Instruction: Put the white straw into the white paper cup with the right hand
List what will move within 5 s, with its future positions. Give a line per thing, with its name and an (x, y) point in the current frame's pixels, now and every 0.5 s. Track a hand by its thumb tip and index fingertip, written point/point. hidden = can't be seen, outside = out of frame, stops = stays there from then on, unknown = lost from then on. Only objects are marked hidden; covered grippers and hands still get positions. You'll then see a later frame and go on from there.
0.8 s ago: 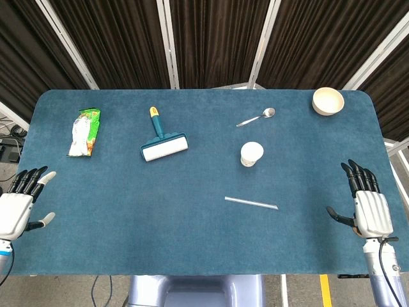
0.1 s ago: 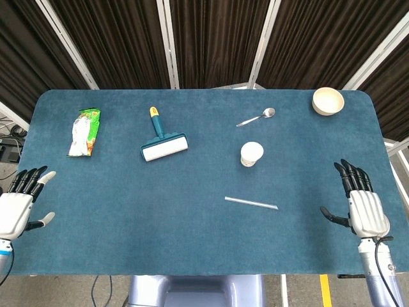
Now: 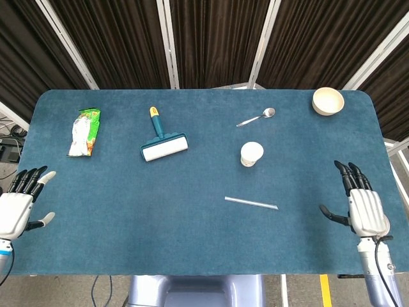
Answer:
white straw: (251, 203) (251, 203) (251, 203) (251, 203) (251, 203) (251, 203) (251, 203) (251, 203) (251, 201) (245, 194) (249, 153)
right robot hand: (320, 205)/(335, 161) (294, 200)/(297, 171) (254, 202)/(254, 187) (246, 204)/(245, 191) (244, 206)/(244, 195) (243, 206)/(243, 198) (244, 205)/(245, 199) (246, 205)/(246, 200) (246, 203)/(247, 199) (240, 196)/(241, 191) (251, 161)/(249, 153)

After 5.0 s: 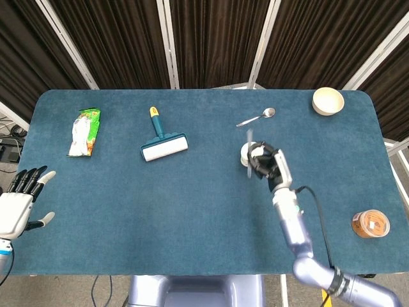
white straw: (249, 153) (263, 130) (259, 127) (263, 125) (259, 134) (260, 133) (268, 127) (259, 132) (259, 141) stops
right robot hand: (251, 161)/(249, 153) (261, 132)/(265, 127) (258, 129)/(262, 125) (262, 126)/(267, 122) (257, 134)/(262, 130) (257, 134)/(262, 130) (265, 127)/(271, 125) (262, 127)/(268, 126) (270, 132)/(275, 131) (292, 139)/(299, 131) (318, 189)/(330, 157)

